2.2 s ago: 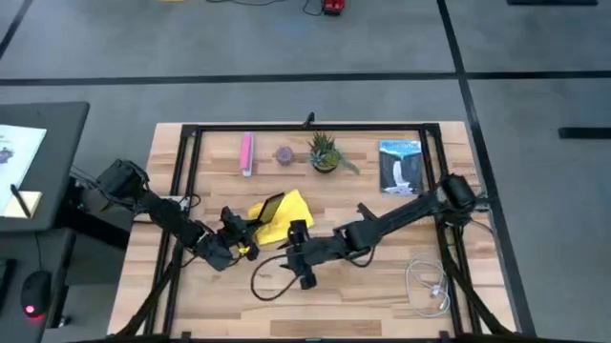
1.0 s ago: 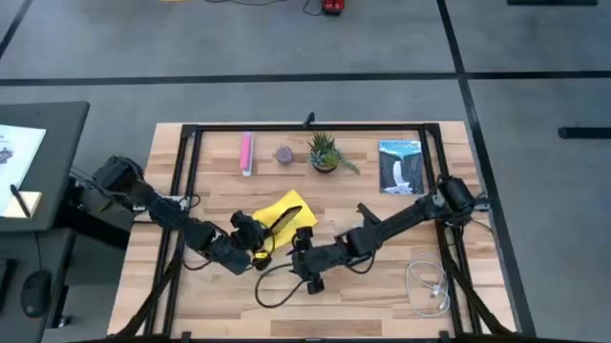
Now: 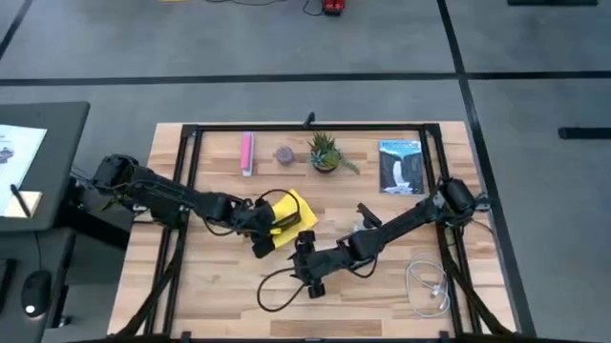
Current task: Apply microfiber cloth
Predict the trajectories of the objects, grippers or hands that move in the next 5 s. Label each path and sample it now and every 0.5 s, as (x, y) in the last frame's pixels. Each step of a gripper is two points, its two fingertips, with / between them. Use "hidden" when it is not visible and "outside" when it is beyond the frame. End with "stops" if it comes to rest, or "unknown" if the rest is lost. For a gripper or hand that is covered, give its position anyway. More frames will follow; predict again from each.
black smartphone: (284, 221) (265, 212) (250, 208) (245, 209) (245, 210) (245, 212) (247, 216) (252, 220) (262, 217) stops
yellow microfiber cloth: (285, 219) (281, 218) (277, 218) (276, 218) (276, 218) (276, 217) (279, 211) (277, 208) (271, 217) (283, 218) (287, 212)
left gripper: (275, 225)/(278, 229) (255, 218)/(258, 222) (240, 217)/(243, 221) (236, 218)/(239, 222) (237, 220)/(240, 223) (237, 222)/(240, 226) (240, 227)/(242, 231) (247, 230)/(248, 233) (256, 228)/(257, 232) stops
right gripper: (288, 258)/(290, 275) (279, 245)/(281, 262) (272, 234)/(276, 252) (276, 228)/(281, 245) (277, 227)/(281, 242) (271, 227)/(274, 240) (275, 214)/(275, 222) (273, 208)/(273, 211) (265, 219)/(265, 223) (272, 224)/(272, 227) (275, 219)/(275, 222)

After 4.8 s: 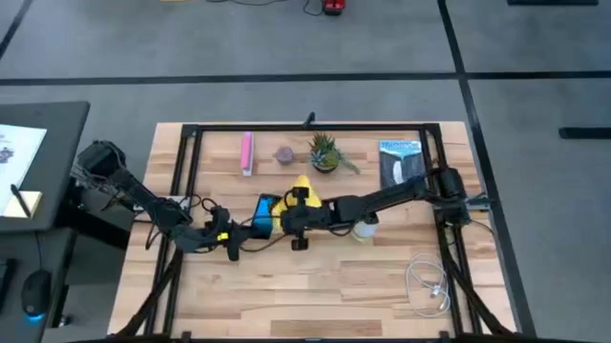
yellow microfiber cloth: (297, 204) (273, 225) (272, 217) (273, 216) (274, 217) (280, 212) (275, 211) (279, 201) (277, 204) (275, 211) (279, 208)
right gripper: (281, 214)/(281, 218) (266, 225)/(266, 229) (266, 214)/(265, 218) (266, 215)/(265, 218) (267, 218)/(266, 222) (272, 214)/(270, 218) (268, 214)/(267, 218) (272, 204)/(270, 208) (269, 209)/(267, 213) (267, 221)/(266, 225) (271, 219)/(270, 223)

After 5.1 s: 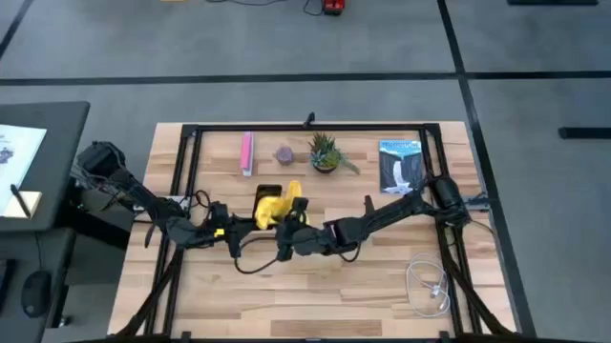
yellow microfiber cloth: (280, 207) (277, 193) (274, 198) (272, 203) (275, 209) (278, 200) (276, 203) (276, 207) (278, 197) (278, 202) (279, 208)
right gripper: (272, 218)/(271, 222) (273, 201)/(271, 205) (269, 203)/(268, 207) (265, 205)/(264, 209) (267, 214)/(266, 218) (273, 206)/(271, 210) (271, 211)/(269, 215) (270, 215)/(269, 219) (276, 202)/(275, 206) (278, 205)/(276, 209) (279, 209)/(278, 212)

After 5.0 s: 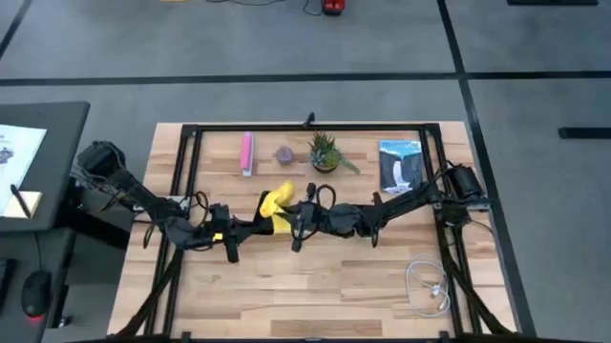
black smartphone: (268, 213) (268, 211) (268, 211) (270, 214) (268, 212) (268, 214) (266, 213) (265, 213) (265, 216) (264, 218) (275, 229)
yellow microfiber cloth: (279, 208) (276, 210) (272, 213) (271, 221) (274, 208) (273, 216) (277, 231) (299, 235) (325, 238) (325, 245) (322, 244)
left gripper: (263, 226)/(264, 230) (262, 224)/(263, 228) (262, 224)/(263, 228) (263, 228)/(264, 232) (262, 225)/(263, 229) (262, 227)/(263, 231) (258, 225)/(259, 229) (256, 225)/(257, 229) (256, 229)/(257, 233) (258, 232)/(260, 236) (265, 237)/(265, 243)
right gripper: (279, 209)/(278, 212) (272, 209)/(270, 212) (266, 210)/(264, 214) (263, 220)/(262, 223) (268, 207)/(266, 211) (267, 216)/(265, 220) (274, 236)/(273, 240) (299, 243)/(297, 246) (325, 245)/(323, 248) stops

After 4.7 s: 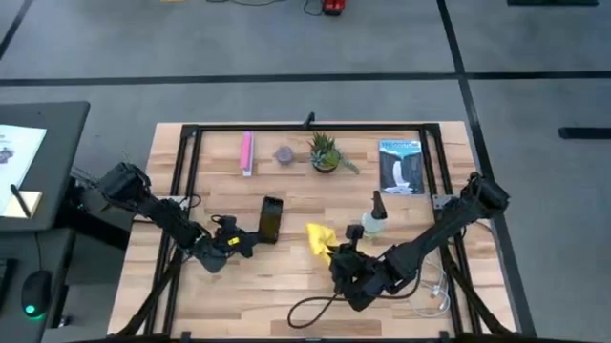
black smartphone: (270, 220) (279, 234) stops
left gripper: (264, 234)/(265, 238) (265, 239)/(264, 246) (258, 235)/(263, 241) (258, 234)/(263, 241) (260, 233)/(263, 240) (264, 222)/(264, 231) (244, 195)/(246, 204) stops
right gripper: (328, 247)/(327, 250) (326, 247)/(324, 250) (312, 239)/(309, 242) (309, 246)/(309, 251) (309, 247)/(319, 262) (333, 231)/(343, 250) (378, 165)/(378, 178) (386, 180)/(386, 190) (381, 191)/(381, 200) (379, 194)/(380, 203) (378, 195)/(380, 204)

